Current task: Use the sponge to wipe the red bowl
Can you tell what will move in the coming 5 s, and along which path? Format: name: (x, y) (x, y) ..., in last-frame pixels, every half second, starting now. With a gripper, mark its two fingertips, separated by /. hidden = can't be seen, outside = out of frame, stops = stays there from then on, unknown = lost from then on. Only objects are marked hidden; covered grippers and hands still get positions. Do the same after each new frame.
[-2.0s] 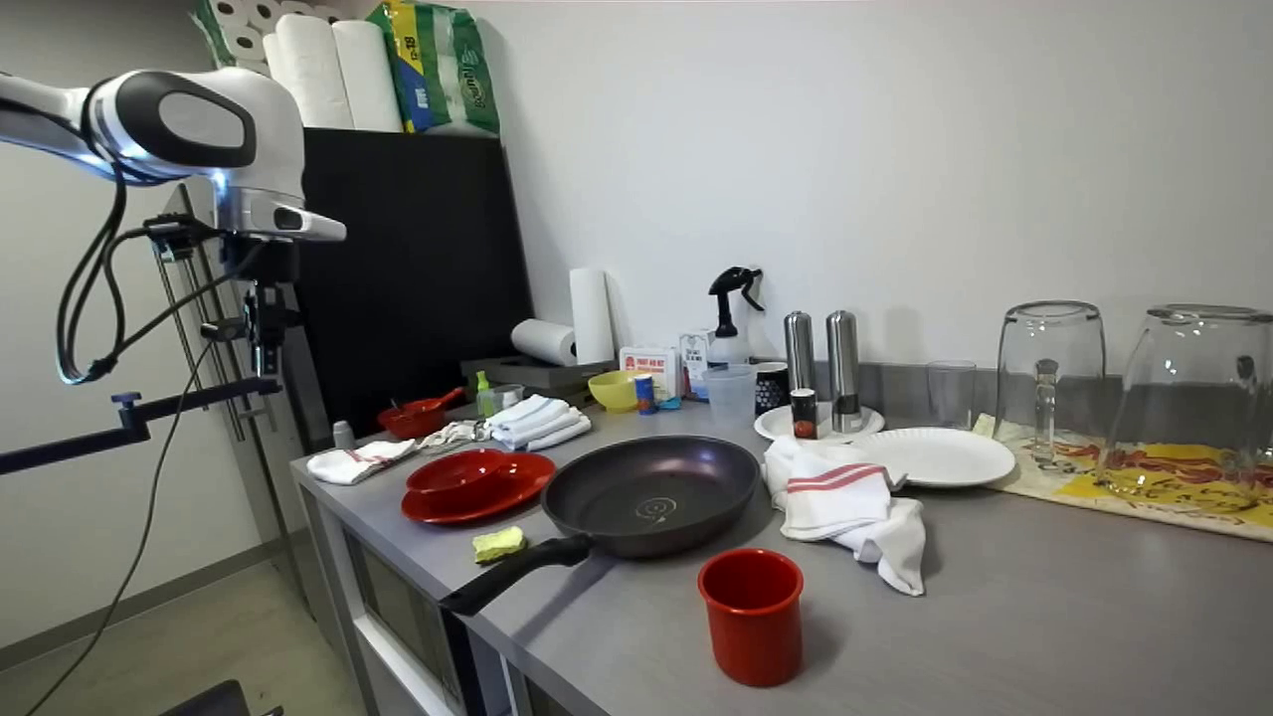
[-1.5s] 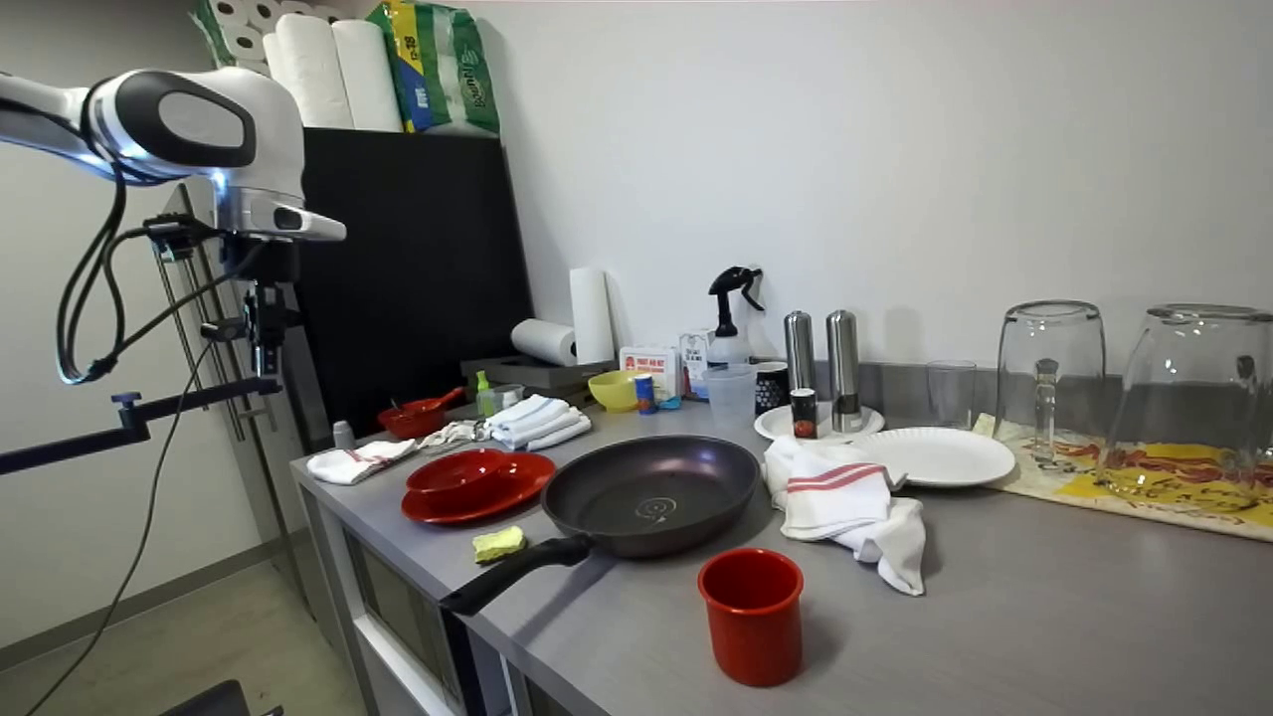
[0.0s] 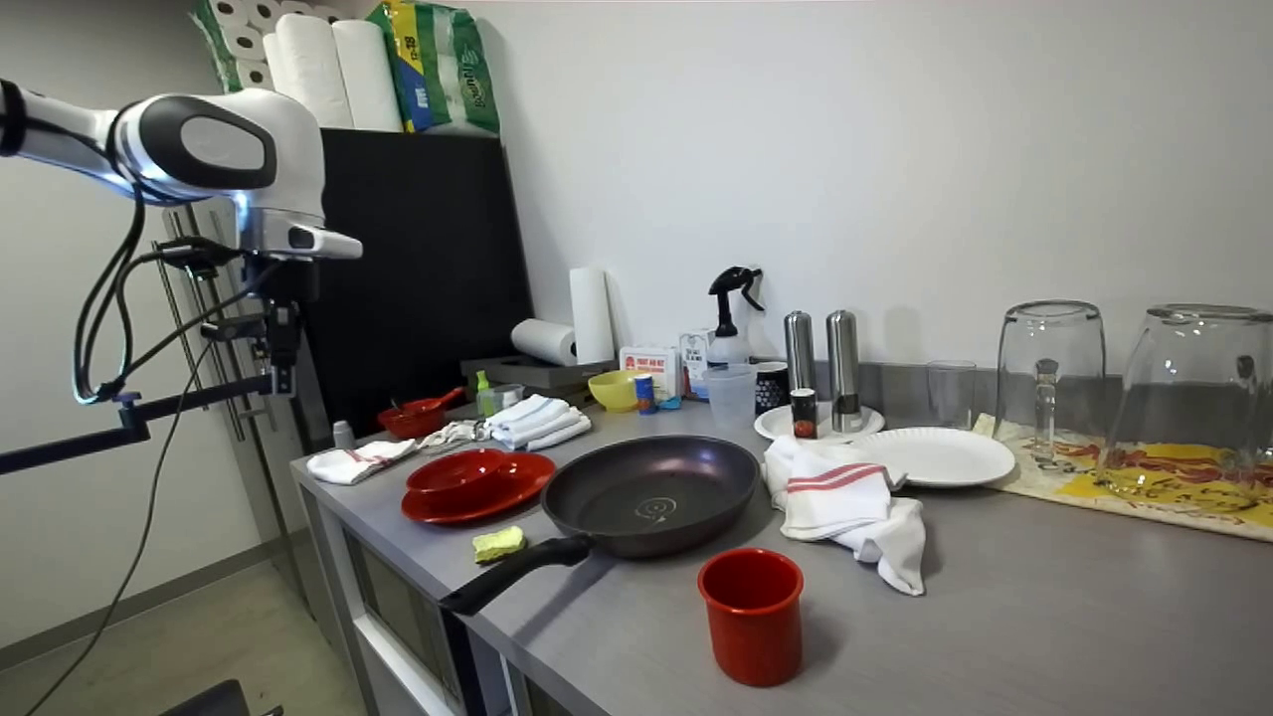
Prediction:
gripper: (288, 395)/(290, 387) (304, 430)/(317, 416) (324, 456)/(343, 436) (362, 464)/(378, 442) (382, 483)/(398, 460) (386, 482)/(403, 460) (391, 480)/(409, 457) (391, 481)/(409, 458) (410, 489)/(428, 465) (446, 507)/(461, 479) (470, 520)/(481, 491)

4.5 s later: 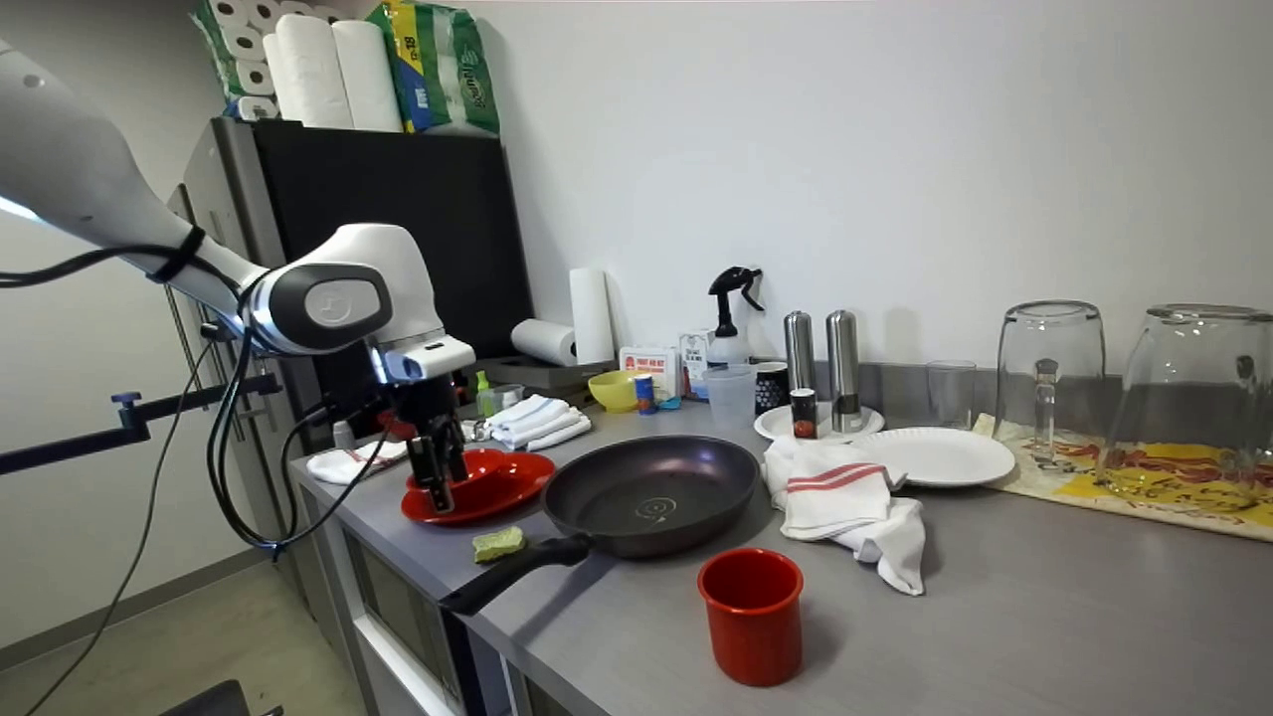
gripper: (448, 508)/(463, 480) (471, 520)/(482, 491) (487, 521)/(493, 495) (488, 536)/(494, 509) (493, 543)/(498, 516) (497, 550)/(498, 524) (504, 554)/(502, 529) (504, 554)/(501, 529) (506, 553)/(503, 529) stops

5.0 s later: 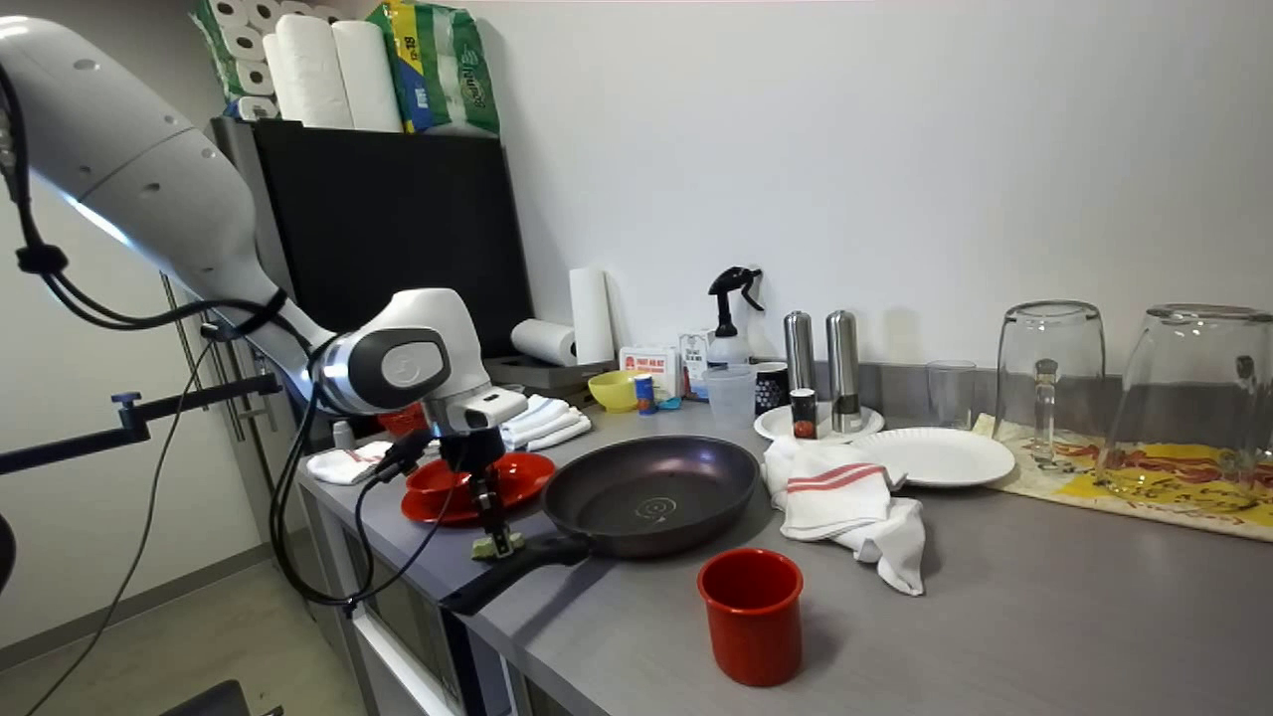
yellow sponge: (497, 547) (496, 529) (489, 469) (471, 428) (467, 423) (477, 446) (479, 452) (476, 456) (475, 465) (474, 474) (472, 480)
gripper: (507, 552)/(506, 539) (508, 541)/(507, 528) (502, 474)/(499, 464) (480, 424)/(474, 417) (478, 422)/(471, 416) (493, 450)/(485, 445) (493, 452)/(485, 448) (488, 457)/(480, 453) (487, 462)/(479, 458) (489, 477)/(481, 473) (489, 484)/(482, 479)

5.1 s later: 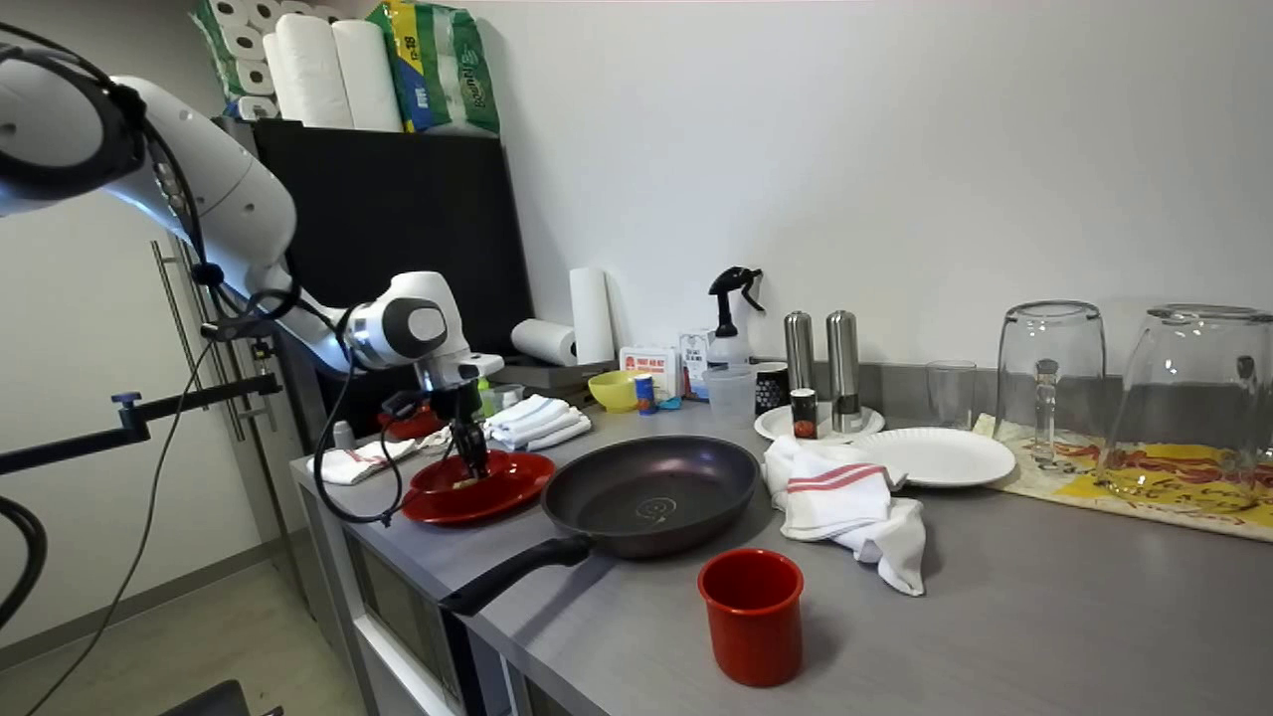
yellow sponge: (471, 481) (458, 488) (442, 493) (440, 487) (443, 486) (457, 489) (486, 479) (491, 474) (475, 477) (481, 481) (498, 481)
red bowl: (458, 481) (457, 484) (454, 487) (454, 487) (454, 487) (457, 487) (478, 481) (482, 478) (469, 481) (474, 483) (489, 482)
gripper: (488, 486)/(481, 481) (474, 500)/(468, 495) (455, 502)/(449, 497) (455, 491)/(450, 486) (458, 493)/(452, 488) (473, 498)/(467, 491) (508, 484)/(502, 478) (515, 481)/(509, 475) (488, 491)/(485, 483) (492, 492)/(488, 485) (518, 488)/(512, 486)

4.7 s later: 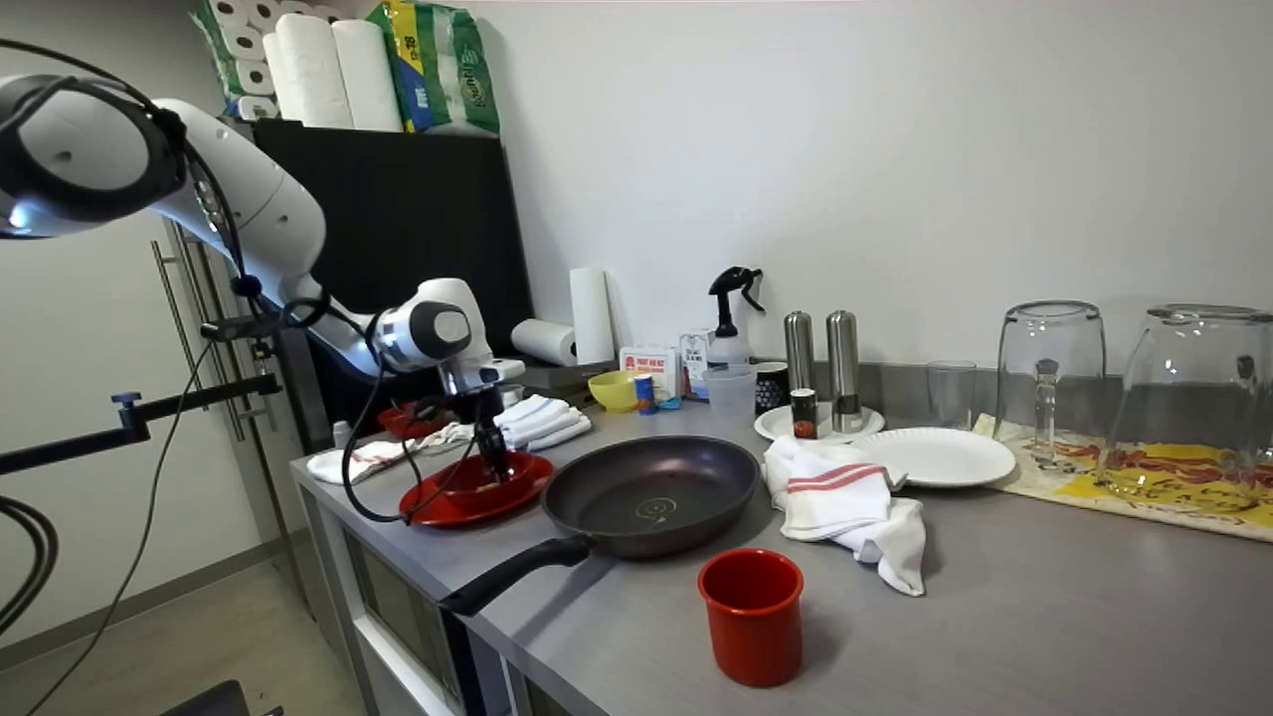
yellow sponge: (493, 483) (500, 479) (478, 481) (472, 476) (466, 475) (476, 477) (488, 477) (508, 475) (495, 478) (481, 480) (466, 480)
gripper: (509, 491)/(503, 486) (515, 488)/(509, 486) (488, 489)/(484, 482) (482, 484)/(480, 474) (473, 485)/(472, 474) (487, 489)/(487, 478) (496, 491)/(496, 480) (521, 486)/(519, 476) (516, 487)/(515, 477) (494, 491)/(495, 480) (474, 492)/(476, 482)

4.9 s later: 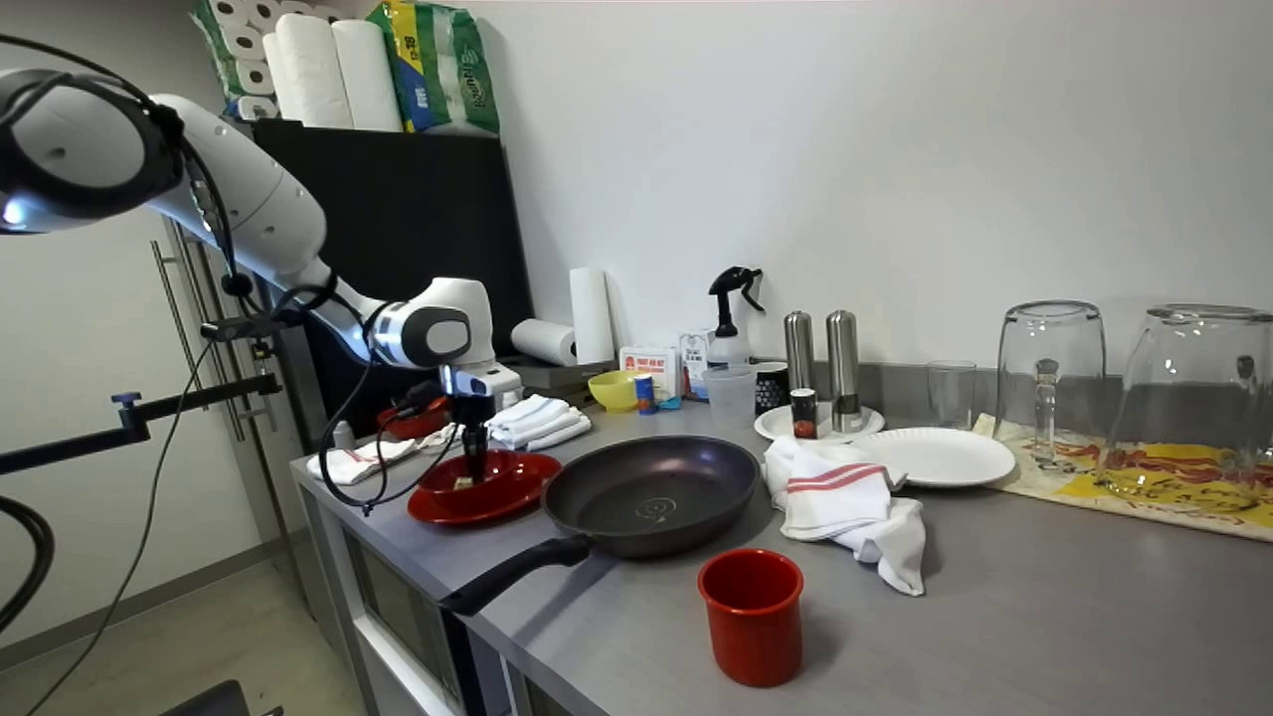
yellow sponge: (471, 481) (453, 476) (442, 479) (433, 483) (426, 485) (429, 482) (431, 480) (428, 476) (424, 474) (426, 479) (429, 488)
gripper: (482, 493)/(483, 482) (461, 484)/(462, 475) (440, 482)/(440, 475) (431, 483)/(431, 477) (437, 492)/(436, 487) (442, 493)/(440, 488) (441, 487)/(439, 482) (435, 482)/(435, 475) (429, 480)/(431, 472) (433, 488)/(435, 480) (437, 497)/(437, 490)

